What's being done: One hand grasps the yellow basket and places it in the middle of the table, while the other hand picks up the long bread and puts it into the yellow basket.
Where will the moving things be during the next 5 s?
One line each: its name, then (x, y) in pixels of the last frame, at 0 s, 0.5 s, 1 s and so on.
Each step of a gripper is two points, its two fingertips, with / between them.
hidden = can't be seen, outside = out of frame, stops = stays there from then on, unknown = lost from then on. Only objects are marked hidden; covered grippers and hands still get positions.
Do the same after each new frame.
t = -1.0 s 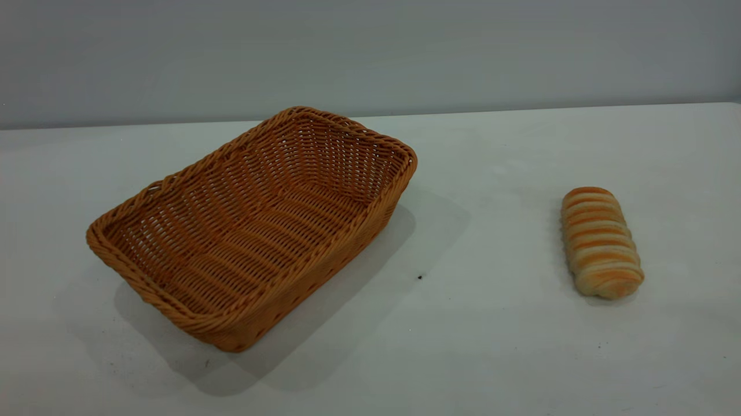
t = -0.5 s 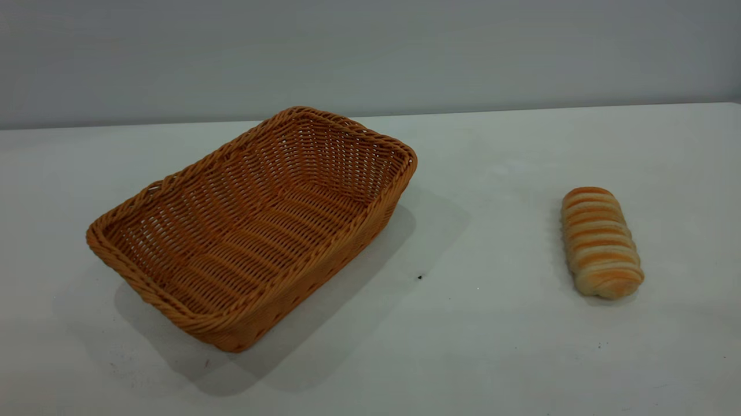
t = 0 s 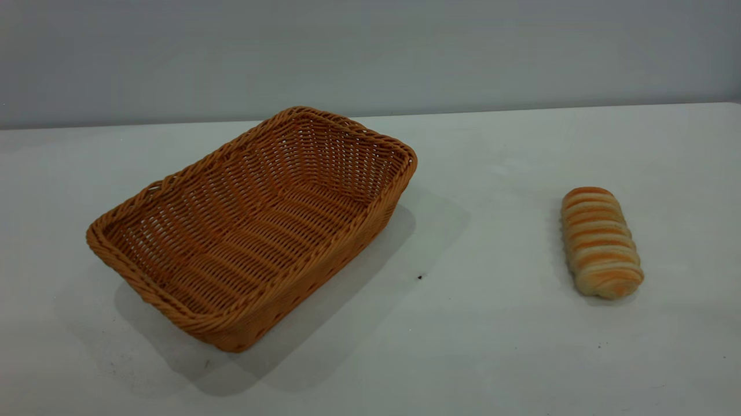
yellow-brown wicker basket: (254, 228) (254, 228) (254, 228) (254, 228) (254, 228) (256, 230) (305, 212) (348, 209) (357, 223) stops
long striped bread: (601, 242) (601, 242) (601, 242) (601, 242) (601, 242) (601, 242) (601, 242) (601, 242) (601, 241) (600, 220) (543, 169)
robot's left gripper: outside outside outside outside/(18, 203) (109, 298)/(163, 264) (148, 317)/(176, 295) (184, 251)/(192, 246) (226, 204)/(233, 203) (226, 234)/(249, 229) (156, 143)/(209, 138) outside
robot's right gripper: outside outside outside outside (559, 57)/(607, 60) (556, 63)/(604, 65) (561, 77)/(609, 78) (595, 120)/(643, 122) (577, 213)/(620, 213) (597, 242)/(604, 242) (545, 129)/(549, 128)

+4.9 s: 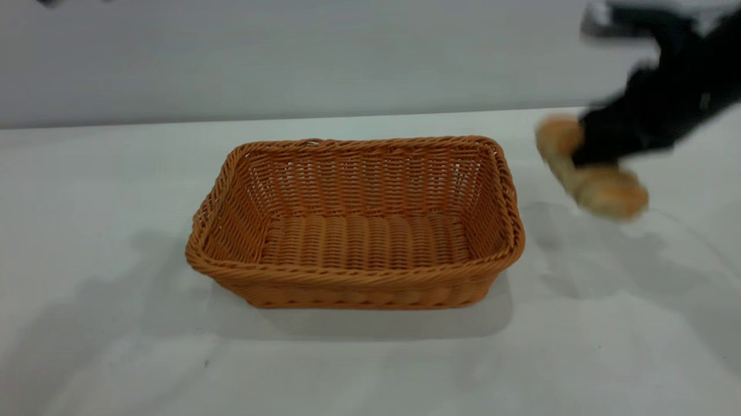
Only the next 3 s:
long striped bread: (591, 166) (399, 181) (344, 244) stops
robot's right gripper: (577, 161)/(581, 160) (391, 175)/(400, 172) (357, 173)/(390, 158) (677, 62)/(721, 38) outside outside outside

